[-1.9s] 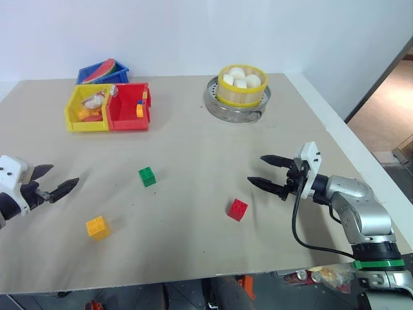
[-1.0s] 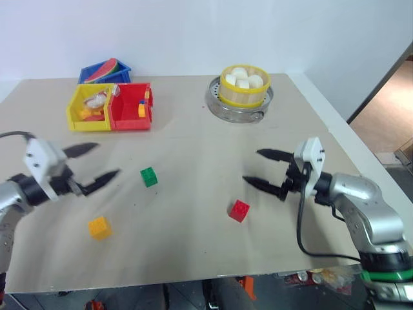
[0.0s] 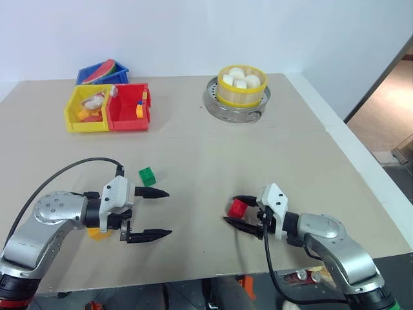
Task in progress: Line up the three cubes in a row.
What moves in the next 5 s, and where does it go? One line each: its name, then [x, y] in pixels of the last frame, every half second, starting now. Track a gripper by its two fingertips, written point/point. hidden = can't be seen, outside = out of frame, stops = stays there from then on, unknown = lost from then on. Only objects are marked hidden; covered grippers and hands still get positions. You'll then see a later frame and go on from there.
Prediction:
red cube: [237, 209] [228, 196] [214, 192] stops
green cube: [147, 177] [147, 177] [147, 177] [147, 177] [147, 177] [147, 177] [147, 177] [146, 173] [161, 179] [178, 191] [186, 196]
left gripper: [170, 195]/[172, 231] [171, 197]/[176, 232] [160, 194]/[168, 227] [146, 171]/[165, 199] [133, 154]/[148, 177] [135, 152]/[145, 172] [140, 164]/[149, 184] [143, 169]/[151, 183] [158, 175]/[164, 188] [175, 187]/[180, 200] [183, 192]/[187, 205]
right gripper: [232, 198]/[223, 218] [223, 188]/[216, 203] [205, 187]/[206, 201] [206, 179]/[206, 207] [203, 166]/[200, 196] [207, 162]/[201, 192] [207, 157]/[200, 188] [209, 156]/[202, 186] [210, 158]/[204, 189] [210, 163]/[206, 194] [211, 164]/[207, 195]

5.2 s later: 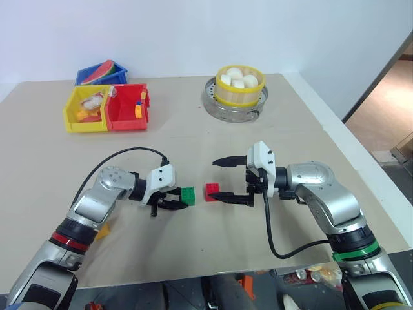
yellow cube: [97, 229] [97, 229] [97, 229] [97, 229] [97, 229] [97, 229] [97, 229] [94, 231] [118, 214] [143, 197] [155, 193]
left gripper: [185, 192]/[188, 205] [185, 191]/[190, 207] [177, 176]/[183, 203] [145, 150]/[159, 175] [88, 184]/[117, 200] [87, 204]/[111, 227] [97, 210]/[113, 236] [106, 218]/[116, 242] [130, 204]/[137, 224] [155, 191]/[158, 206] [167, 191]/[168, 203]
right gripper: [212, 163]/[208, 195] [212, 163]/[208, 195] [212, 164]/[208, 195] [212, 167]/[209, 198] [208, 169]/[209, 201] [206, 170]/[208, 202] [210, 173]/[211, 205] [211, 172]/[212, 206] [209, 171]/[210, 205] stops

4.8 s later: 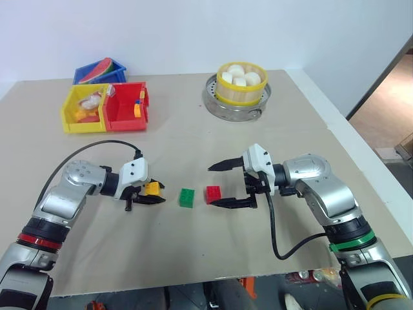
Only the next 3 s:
yellow cube: [152, 191] [158, 198] stops
left gripper: [165, 187]/[166, 200] [171, 195]/[171, 208] [171, 197]/[171, 210] [169, 191]/[169, 211] [150, 177]/[157, 200] [120, 166]/[138, 183] [96, 165]/[122, 178]
right gripper: [208, 170]/[209, 203] [210, 170]/[211, 203] [212, 171]/[212, 204] [213, 173]/[213, 206] [221, 164]/[216, 194] [234, 148]/[221, 173] [245, 141]/[226, 162]

